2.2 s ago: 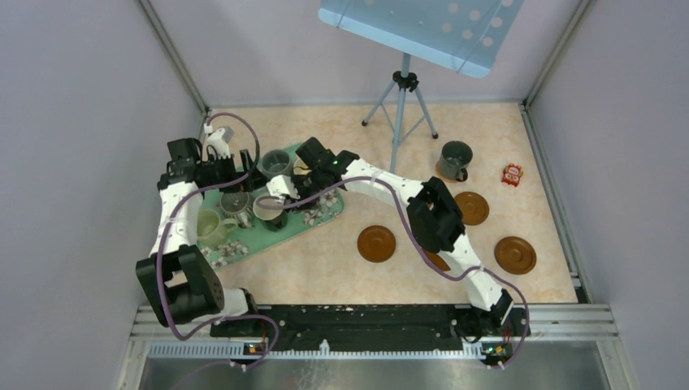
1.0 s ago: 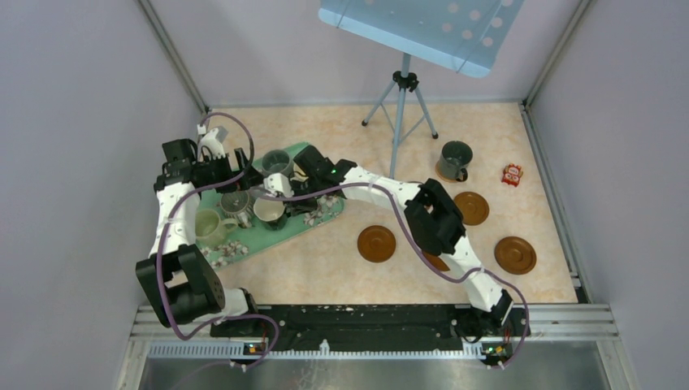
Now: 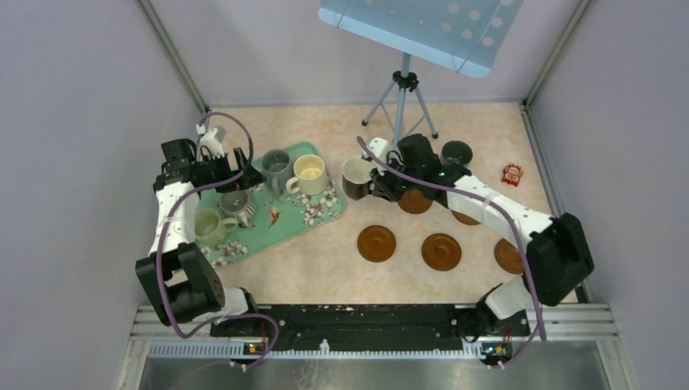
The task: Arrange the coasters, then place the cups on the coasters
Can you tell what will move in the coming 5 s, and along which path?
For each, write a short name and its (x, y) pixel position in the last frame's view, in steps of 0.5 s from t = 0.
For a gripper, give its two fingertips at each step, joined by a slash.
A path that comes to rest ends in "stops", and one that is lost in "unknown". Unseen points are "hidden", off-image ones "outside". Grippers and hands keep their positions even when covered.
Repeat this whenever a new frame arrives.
black mug with white interior: (358, 178) (412, 182) (418, 180) (419, 186) stops
robot's left gripper: (245, 181)/(265, 178) (245, 180)/(265, 177) (244, 179)/(264, 176) (244, 180)/(264, 177) (244, 180)/(264, 177) (244, 180)/(264, 177) (244, 180)/(264, 177) (245, 180)/(265, 177) (261, 179)/(279, 182) (281, 175)/(300, 182) (291, 178)/(309, 187)
robot's right gripper: (374, 192)/(375, 189) (424, 200)/(427, 198) (427, 198)/(430, 197) (428, 205)/(431, 204) (426, 203)/(428, 202) (419, 201)/(433, 196) (420, 191)/(442, 181) (383, 162)/(401, 150) (341, 185)/(358, 172) (348, 194)/(365, 181) (357, 186)/(375, 174)

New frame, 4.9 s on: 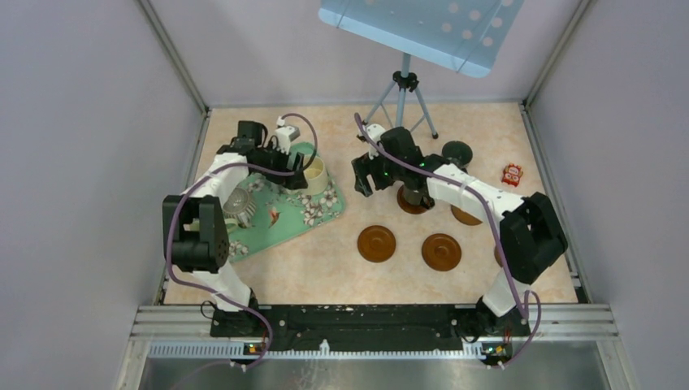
robot's left gripper: (289, 176)/(307, 185) (297, 184)/(314, 194) (305, 185)/(323, 195) (255, 156)/(282, 156) (241, 158)/(270, 152) (243, 165)/(272, 161) stops
robot's right gripper: (356, 187)/(374, 175) (359, 187)/(377, 175) (359, 187)/(377, 176) (338, 188)/(361, 180) (306, 191)/(330, 185) (298, 188)/(323, 184) (304, 192)/(324, 189) (320, 200)/(334, 195) (317, 194)/(327, 188) (320, 194)/(323, 192) (327, 197)/(330, 195)

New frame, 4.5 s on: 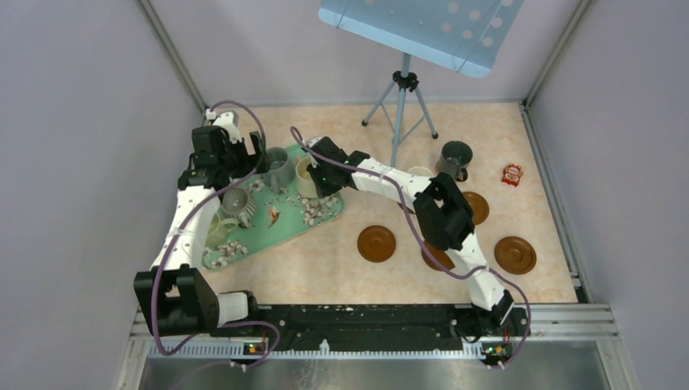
cream mug: (310, 178) (315, 177) (345, 170) (408, 174) (468, 177) (473, 199) stops
robot's right gripper: (320, 194)/(323, 192) (327, 197)/(330, 195) (351, 181)/(353, 179) (421, 186)/(423, 183) (480, 199)/(483, 197) (484, 219)/(488, 217) (487, 216)/(491, 214) (484, 219)/(487, 217) (483, 217)/(486, 216) (477, 220)/(489, 215) (475, 221)/(492, 213)

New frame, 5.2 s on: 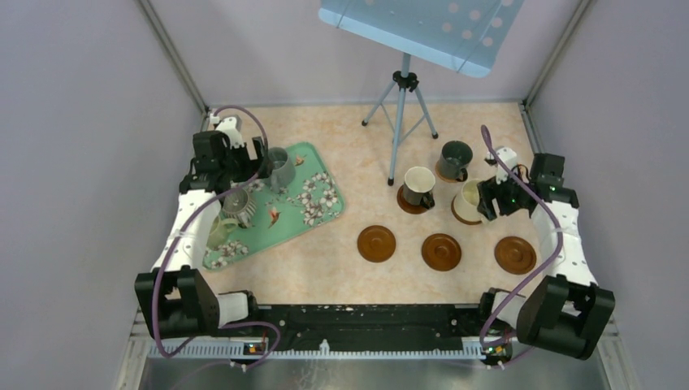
tall grey-green mug: (277, 169) (277, 169) (277, 169) (277, 169) (277, 169) (277, 169) (277, 169) (277, 169) (285, 175) (291, 181) (295, 184)
robot's left gripper: (245, 168)/(273, 164) (247, 168)/(274, 165) (231, 170)/(258, 162) (211, 174)/(237, 160) (213, 174)/(237, 159) (214, 177)/(238, 162) stops
robot's right gripper: (478, 209)/(497, 198) (427, 186)/(443, 169) (342, 176)/(358, 160) (278, 176)/(297, 164) (272, 185)/(291, 175) (285, 185)/(298, 179) (276, 186)/(293, 176) (281, 180)/(288, 176) (298, 187)/(301, 185) (305, 197)/(309, 194) (306, 204)/(315, 196)

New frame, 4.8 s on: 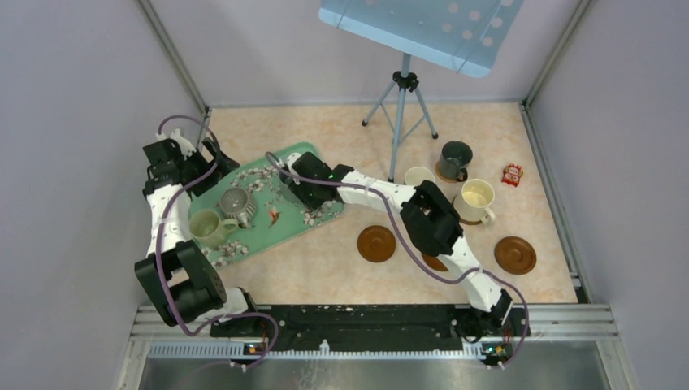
tall grey-green mug: (295, 184) (295, 182) (295, 181) (317, 187) (370, 163) (445, 169) (508, 188) (522, 212) (523, 230) (522, 241) (520, 242)
robot's left gripper: (217, 180)/(238, 164) (218, 180)/(238, 164) (220, 184)/(239, 167) (220, 184)/(239, 168) (217, 180)/(238, 166) (219, 178)/(239, 164) (222, 180)/(243, 169) (244, 184)/(268, 180) (242, 181)/(267, 179) (241, 179)/(267, 176) (240, 176)/(266, 173)
robot's right gripper: (307, 205)/(314, 198) (302, 196)/(311, 187) (310, 197)/(312, 195) (331, 196)/(333, 193) (386, 175)/(389, 172) (469, 177)/(472, 174) (524, 211)/(528, 210) (532, 234)/(536, 233) (537, 256)/(541, 255) (531, 263)/(535, 261) (527, 264)/(531, 262)

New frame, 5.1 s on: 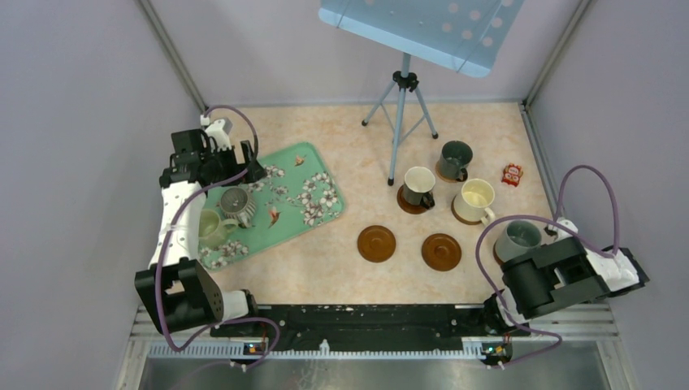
robot's right gripper: (527, 265)/(531, 263) (524, 272)/(533, 269) (526, 272)/(530, 271) (525, 271)/(528, 269) (528, 274)/(531, 272) (527, 281)/(536, 276) (534, 273)/(550, 264) (507, 209)/(522, 196) (512, 231)/(529, 221) (526, 255)/(541, 248) (524, 256)/(534, 252)

